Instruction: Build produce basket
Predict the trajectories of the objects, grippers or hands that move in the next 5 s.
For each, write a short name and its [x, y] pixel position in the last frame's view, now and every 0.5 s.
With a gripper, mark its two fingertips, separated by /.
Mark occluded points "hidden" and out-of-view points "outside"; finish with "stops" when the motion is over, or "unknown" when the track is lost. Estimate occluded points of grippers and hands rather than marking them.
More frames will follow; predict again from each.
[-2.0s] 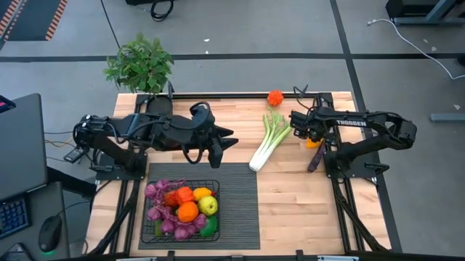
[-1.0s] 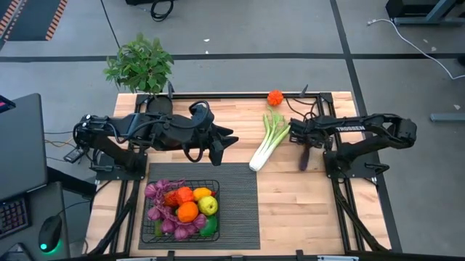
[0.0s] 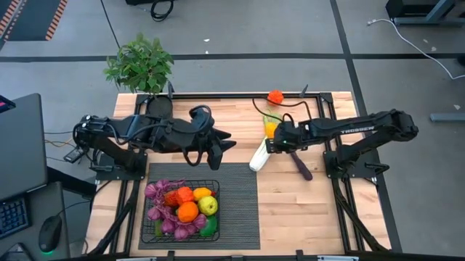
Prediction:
yellow mango: [272, 132] [251, 142] [224, 165] [212, 176] [205, 183] [202, 186] [204, 187] stops
robot's left gripper: [231, 136]/[236, 143] [229, 132]/[234, 140] [220, 118]/[224, 125] [219, 120]/[223, 126] [219, 121]/[223, 125] [219, 121]/[223, 127] [219, 138]/[221, 146] [217, 145]/[219, 155] [216, 146]/[218, 155] [214, 149]/[216, 159] [210, 156]/[212, 165]
robot's right gripper: [273, 149]/[278, 149] [248, 159]/[251, 157] [226, 182]/[226, 179] [206, 203]/[206, 200] [214, 207]/[213, 201] [212, 194]/[213, 187] [225, 194]/[229, 187] [236, 166]/[246, 160] [260, 150]/[273, 149] [259, 154]/[276, 156] [256, 150]/[270, 156]

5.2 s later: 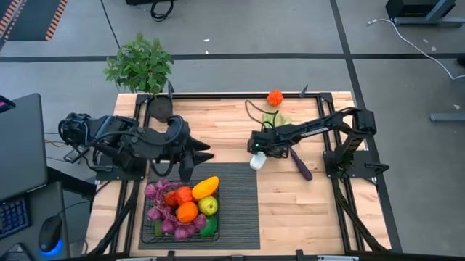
green and white celery bunch: [269, 141] [251, 145] [234, 149] [217, 153] [201, 165] [186, 177] [171, 188] [167, 210] [172, 219] [170, 221] [170, 229]
robot's left gripper: [210, 149]/[213, 158] [210, 143]/[214, 150] [212, 142]/[216, 148] [213, 138]/[216, 144] [211, 135]/[213, 144] [209, 123]/[212, 132] [208, 118]/[210, 127] [206, 124]/[208, 134] [205, 126]/[207, 136] stops
robot's right gripper: [256, 150]/[270, 153] [250, 163]/[256, 159] [235, 172]/[237, 165] [230, 166]/[233, 159] [221, 159]/[225, 152] [213, 185]/[213, 178] [199, 202]/[199, 194] [190, 221]/[191, 213] [192, 226]/[193, 217] [190, 224]/[193, 210] [190, 232]/[194, 216]

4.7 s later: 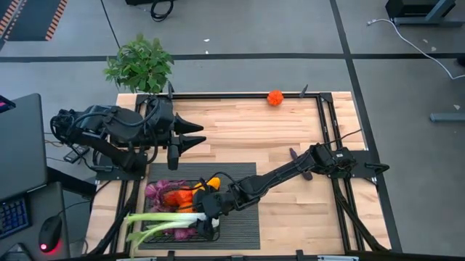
small orange pumpkin: [275, 98] [275, 98] [275, 98] [275, 98] [275, 98] [275, 98] [275, 98] [275, 98] [276, 100] [270, 104] [250, 118]
robot's left gripper: [204, 128]/[206, 138] [203, 129]/[205, 139] [203, 131]/[205, 141] [203, 131]/[206, 141] [203, 130]/[205, 140] [179, 121]/[180, 130] [177, 102]/[182, 108] [181, 89]/[190, 93] [183, 88]/[194, 92] [184, 89]/[195, 93] [174, 90]/[183, 94]
robot's right gripper: [190, 226]/[194, 210] [184, 227]/[188, 212] [199, 227]/[202, 213] [196, 211]/[200, 198] [230, 153]/[239, 144] [245, 131]/[258, 121] [258, 106]/[270, 96] [272, 99]/[283, 90] [271, 104]/[284, 96] [269, 108]/[281, 101] [248, 124]/[256, 115]

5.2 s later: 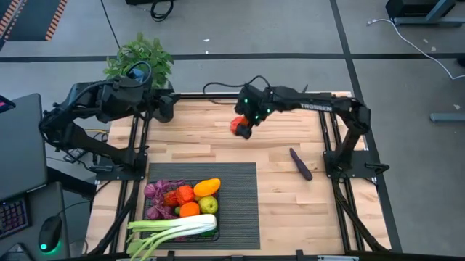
small orange pumpkin: [240, 126] [210, 160] [203, 187] [207, 196] [211, 207] stops
robot's left gripper: [172, 91]/[181, 95] [174, 111]/[181, 117] [177, 120]/[184, 127] [186, 127]/[194, 132] [196, 132]/[205, 137] [195, 127]/[203, 133] [190, 123]/[197, 132] [197, 134]/[201, 145] [201, 145]/[204, 157] [210, 150]/[215, 160] [211, 155]/[218, 164]
robot's right gripper: [238, 134]/[245, 123] [205, 171]/[210, 157] [198, 200]/[203, 183] [207, 208]/[209, 187] [209, 217]/[210, 195] [213, 198]/[219, 179] [249, 166]/[264, 153] [286, 167]/[301, 158] [297, 180]/[309, 169] [304, 182]/[313, 169] [299, 178]/[302, 171]

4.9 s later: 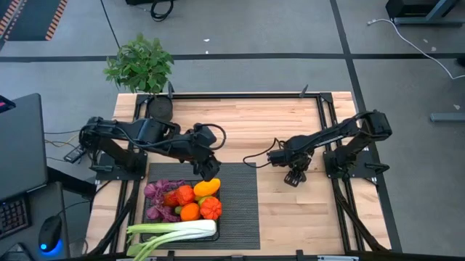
purple eggplant: [297, 165] [284, 167] [280, 168] [280, 168] [272, 163] [263, 157] [255, 152] [251, 149] [251, 147] [251, 142] [233, 146]
robot's left gripper: [214, 154]/[221, 163] [203, 144]/[211, 152] [209, 126]/[216, 133] [207, 127]/[214, 135] [208, 139]/[213, 149] [208, 140]/[213, 150] [218, 118]/[225, 123] [228, 113]/[235, 117] [245, 126]/[254, 131] [255, 137]/[263, 142] [240, 141]/[242, 142]
robot's right gripper: [299, 179]/[304, 170] [291, 171]/[292, 170] [281, 163]/[281, 163] [276, 174]/[285, 169] [277, 184]/[286, 180] [273, 181]/[277, 179] [254, 171]/[256, 168] [254, 174]/[253, 170] [252, 170]/[251, 166] [250, 163]/[249, 159] [252, 168]/[253, 162]

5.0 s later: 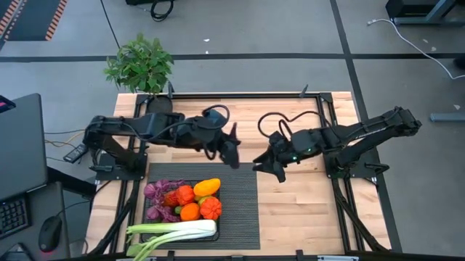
purple eggplant: [233, 146] [188, 187] [181, 200] stops
robot's left gripper: [240, 141]/[242, 142] [200, 181]/[201, 184] [184, 195]/[185, 200] [185, 190]/[186, 205] [208, 166]/[213, 179] [203, 129]/[205, 133] [187, 134]/[187, 134] [169, 134]/[169, 134] [168, 137]/[168, 137] [174, 136]/[174, 136] [174, 134]/[174, 134]
robot's right gripper: [252, 168]/[253, 162] [258, 171]/[259, 164] [257, 169]/[258, 162] [257, 170]/[259, 163] [261, 163]/[261, 157] [280, 136]/[281, 131] [283, 122]/[284, 120] [282, 129]/[282, 129] [284, 124]/[284, 124] [293, 119]/[293, 118] [287, 128]/[287, 128]

